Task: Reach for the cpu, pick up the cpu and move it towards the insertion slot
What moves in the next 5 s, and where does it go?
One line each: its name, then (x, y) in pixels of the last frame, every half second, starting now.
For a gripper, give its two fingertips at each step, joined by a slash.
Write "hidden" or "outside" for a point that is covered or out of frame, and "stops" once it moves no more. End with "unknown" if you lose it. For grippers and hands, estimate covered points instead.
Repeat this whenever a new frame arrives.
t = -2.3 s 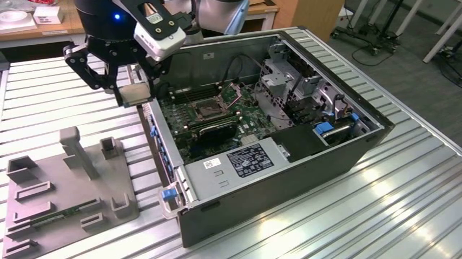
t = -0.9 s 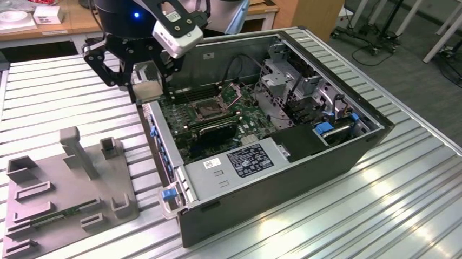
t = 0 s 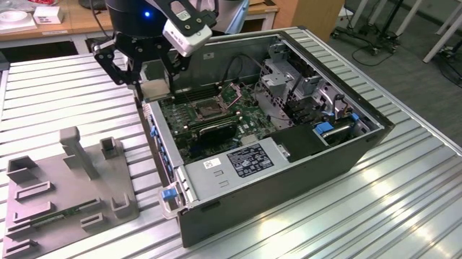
square silver CPU: (155, 90) (159, 89) (163, 88) (167, 87) (171, 86) (172, 86) (173, 86) (173, 86) (174, 86) (175, 86) (179, 85)
gripper: (169, 91)/(143, 98) (173, 90)/(147, 97) (176, 90)/(151, 96) (180, 89)/(155, 95) (184, 88)/(159, 94) (186, 88)/(162, 94) (186, 87)/(162, 94) (186, 87)/(162, 94) (186, 87)/(162, 93) (188, 87)/(163, 93) (191, 86)/(167, 92)

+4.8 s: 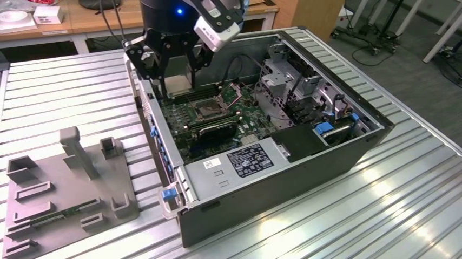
square silver CPU: (178, 85) (182, 84) (185, 83) (188, 83) (192, 82) (197, 81) (204, 79) (211, 77) (212, 76) (212, 74) (215, 73)
gripper: (189, 87)/(165, 93) (193, 86)/(169, 92) (197, 85)/(173, 91) (199, 85)/(176, 91) (204, 84)/(181, 90) (207, 83)/(185, 89) (214, 82)/(192, 87) (220, 80)/(198, 86) (221, 78)/(200, 84) stops

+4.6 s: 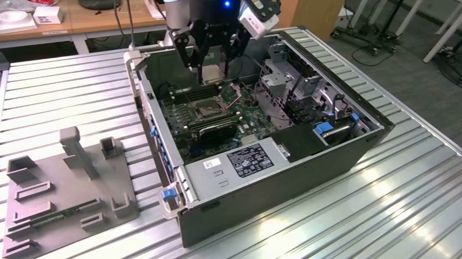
square silver CPU: (212, 74) (216, 73) (220, 71) (224, 70) (227, 69) (231, 68) (231, 65) (230, 62) (228, 58) (227, 56) (226, 53)
gripper: (221, 76)/(200, 81) (223, 75)/(202, 80) (230, 73)/(210, 78) (236, 72)/(216, 76) (238, 71)/(219, 75) (239, 69)/(219, 74) (238, 67)/(219, 72) (237, 64)/(218, 68) (235, 61)/(217, 65) (234, 58)/(216, 62) (233, 56)/(214, 59)

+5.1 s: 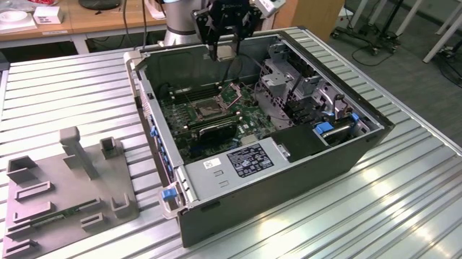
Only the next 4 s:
square silver CPU: (225, 53) (225, 52) (226, 52) (224, 50) (221, 48) (218, 46) (215, 45) (213, 46) (212, 47)
gripper: (233, 55)/(214, 59) (233, 55)/(214, 59) (233, 55)/(215, 59) (232, 53)/(214, 57) (230, 51)/(212, 55) (227, 49)/(209, 53) (224, 48)/(206, 52) (221, 49)/(203, 53) (220, 50)/(202, 53)

